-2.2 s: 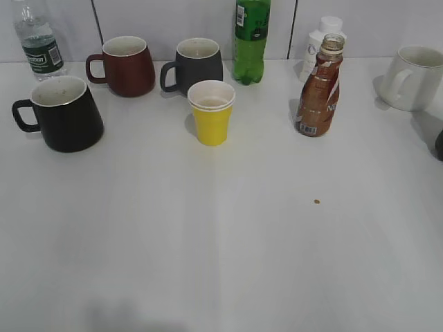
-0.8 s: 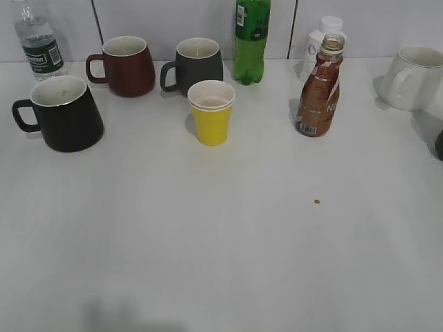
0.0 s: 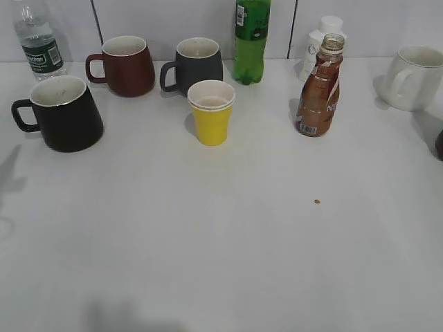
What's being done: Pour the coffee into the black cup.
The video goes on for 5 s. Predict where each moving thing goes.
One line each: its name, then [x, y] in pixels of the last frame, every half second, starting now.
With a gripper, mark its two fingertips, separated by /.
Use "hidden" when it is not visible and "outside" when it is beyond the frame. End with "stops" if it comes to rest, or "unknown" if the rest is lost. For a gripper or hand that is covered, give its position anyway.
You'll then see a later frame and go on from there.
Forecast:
black mug: [64, 113] [64, 113] [64, 113] [64, 113] [64, 113] [64, 113] [66, 113] [67, 113] [75, 110] [88, 107] [107, 104]
robot's left gripper: outside outside/[7, 124] outside/[16, 121] outside/[26, 118] [1, 115]/[33, 114] [0, 115]/[31, 116] [9, 110]/[36, 111] [22, 106]/[43, 108] [44, 101]/[48, 101] [52, 105]/[55, 105] [91, 82]/[93, 83]

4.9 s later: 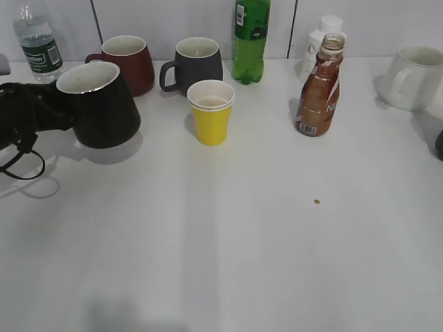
black mug: [98, 104] [139, 108] [167, 117] [170, 119] [170, 119] [170, 119] [170, 119] [170, 119] [170, 119] [170, 119] [179, 123]
brown coffee bottle: [320, 91] [320, 91] [320, 91] [320, 91] [320, 91] [320, 91] [320, 90] [320, 89] [319, 88] [314, 86] [320, 70]
robot's left gripper: [78, 87]/[81, 88] [143, 78]/[145, 80] [173, 90]/[174, 91] stops
robot's right gripper: outside outside outside outside outside [398, 110]/outside [330, 117]/[369, 104] [309, 119]/[342, 111] [289, 104]/[319, 96] [284, 99]/[308, 92] [283, 97]/[307, 89]

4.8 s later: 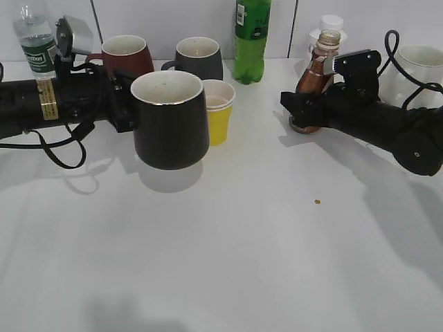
black mug: [170, 119] [194, 129] [245, 132] [276, 130] [277, 131] [280, 138] [279, 143] [279, 148] [279, 151] stops
brown coffee bottle: [314, 86] [328, 47] [339, 36] [346, 35] [345, 42] [343, 47] [342, 50] stops
robot's left gripper: [172, 89]/[174, 91] [195, 95]/[196, 97] [256, 91]/[258, 93] [275, 91]/[276, 93] [273, 88]/[274, 90] [280, 95]/[282, 98] [284, 105]/[285, 108] [284, 106]/[286, 109] [286, 106]/[288, 108] stops
robot's right gripper: [284, 98]/[308, 92] [292, 63]/[319, 49] [307, 57]/[332, 22] [315, 65]/[334, 22] [320, 67]/[330, 20] [321, 67]/[329, 20] [323, 67]/[327, 20] [324, 66]/[326, 20] [324, 66]/[325, 21] [321, 63]/[322, 17] [318, 61]/[319, 14]

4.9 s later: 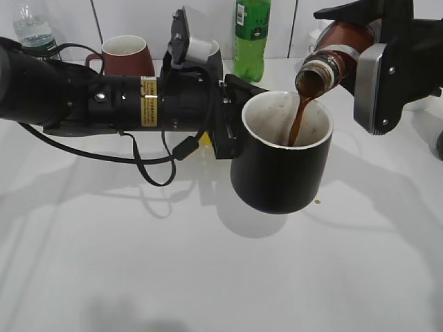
black mug: [280, 151] [280, 152] [280, 153] [280, 153] [280, 153] [280, 153] [280, 154] [280, 154] [280, 152] [278, 138] [255, 121]
brown coffee bottle: [341, 53] [340, 52] [339, 51] [338, 51] [337, 50] [339, 47] [339, 43] [339, 40] [339, 35] [341, 19] [344, 16]
robot's left gripper: [288, 105]/[290, 107] [289, 104]/[291, 107] [289, 105]/[291, 108] [290, 105]/[291, 107] [290, 105]/[291, 108] [290, 105]/[291, 108] [290, 105]/[291, 108] [290, 105]/[291, 108] [290, 105]/[291, 108] [288, 92]/[290, 94] [263, 84]/[264, 86]
robot's right gripper: [319, 62]/[319, 15] [318, 59]/[318, 13] [315, 57]/[315, 10] [314, 56]/[315, 9] [314, 54]/[313, 8] [316, 48]/[316, 1] [317, 46]/outside [316, 40]/outside [313, 37]/outside [302, 32]/outside [297, 26]/outside

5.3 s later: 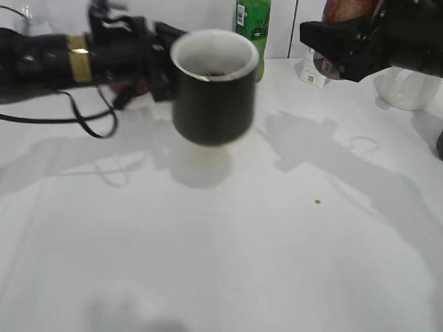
black mug: [213, 87] [113, 72] [80, 80] [80, 90] [80, 99] [80, 104] stops
brown coffee bottle: [346, 24] [350, 14] [354, 7] [355, 6] [356, 4] [358, 5] [362, 9] [349, 51] [327, 82] stops
robot's left gripper: [217, 44]/[219, 47] [92, 41]/[95, 42] [45, 54]/[48, 55] [43, 83]/[46, 83] [51, 87]/[54, 88] [48, 87]/[59, 88] [38, 98]/[53, 99] [27, 85]/[43, 88] [32, 71]/[49, 76] [33, 71]/[49, 76] [31, 90]/[59, 96]
robot's right gripper: [304, 31]/[333, 10] [307, 25]/[337, 7] [315, 8]/outside [316, 7]/outside [316, 6]/outside [317, 7]/outside [324, 10]/[356, 2] [317, 73]/[346, 66] [298, 93]/[324, 87] [298, 97]/[328, 89] [305, 105]/[338, 98]

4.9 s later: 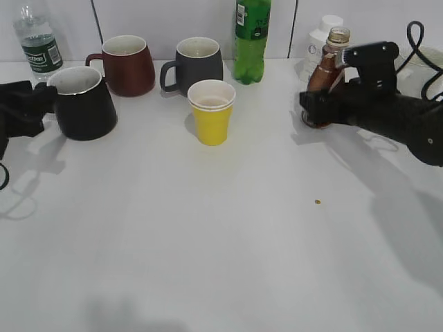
robot's left gripper: [32, 87]/[55, 92] [20, 104]/[52, 104] [22, 118]/[52, 109] [11, 122]/[48, 122] outside/[0, 144] outside outside stops
robot's right gripper: [303, 99]/[336, 91] [312, 113]/[346, 104] [340, 120]/[377, 110] [375, 97]/[419, 89] [431, 90]/outside outside outside outside stops

